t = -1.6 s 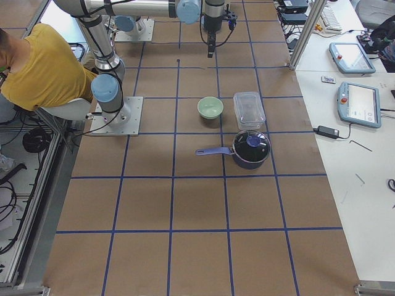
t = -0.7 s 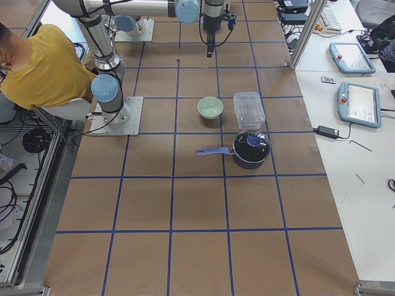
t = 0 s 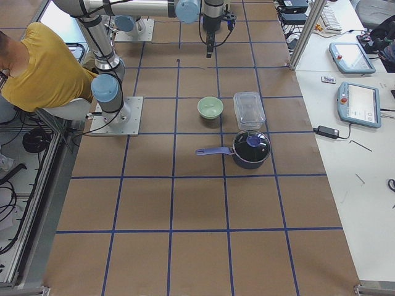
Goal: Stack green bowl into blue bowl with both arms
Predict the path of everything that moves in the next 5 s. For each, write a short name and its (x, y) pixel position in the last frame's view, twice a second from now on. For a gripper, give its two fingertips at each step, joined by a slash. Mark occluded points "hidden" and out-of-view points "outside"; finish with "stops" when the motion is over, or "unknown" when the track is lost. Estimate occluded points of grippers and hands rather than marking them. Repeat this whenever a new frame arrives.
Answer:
blue bowl: hidden hidden hidden hidden hidden hidden hidden (210, 23) (211, 22) (215, 22) (217, 34)
robot's left gripper: outside outside outside outside outside/(212, 2) (211, 5)/(210, 12) (209, 12)/(209, 17) (208, 16)/(208, 20) (208, 20)/(208, 20) (212, 18)/(212, 18) (216, 28)/(216, 29)
robot's right gripper: (209, 46)/(209, 57) (209, 46)/(209, 57) (209, 46)/(209, 57) (209, 47)/(209, 58) (211, 49)/(211, 61) (216, 56)/(215, 68) (216, 70)/(216, 82) (213, 85)/(213, 96) (210, 91)/(210, 102) (210, 93)/(212, 104) (208, 100)/(211, 110)

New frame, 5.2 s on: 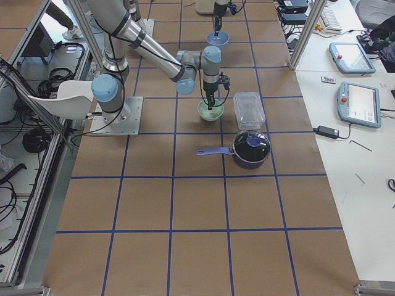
green bowl: (210, 110) (213, 107) (216, 104) (215, 89) (214, 73) (212, 64) (210, 58) stops
blue bowl: (218, 40) hidden hidden hidden (210, 64) stops
robot's left gripper: (215, 35)/(215, 36) (208, 51)/(208, 52) (207, 56)/(207, 56) (214, 44)/(216, 48) (222, 8)/(222, 15) outside outside outside outside stops
robot's right gripper: (209, 103)/(210, 110) (212, 106)/(212, 106) (214, 99)/(214, 99) (219, 85)/(219, 85) (218, 69)/(218, 70) (218, 56)/(217, 57) (216, 53)/(215, 53) stops

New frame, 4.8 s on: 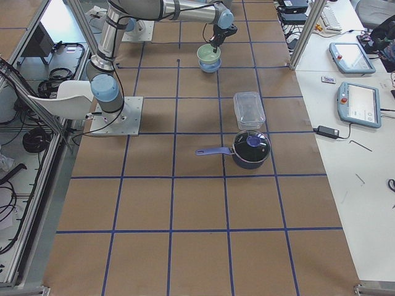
robot's right gripper: (215, 53)/(214, 53) (218, 51)/(212, 54) (224, 46)/(217, 50) (226, 44)/(220, 50) (229, 41)/(227, 49) (227, 47)/(226, 57) (218, 53)/(216, 65) (218, 47)/(216, 59) (212, 43)/(209, 56) (205, 43)/(203, 55) (204, 43)/(204, 55)

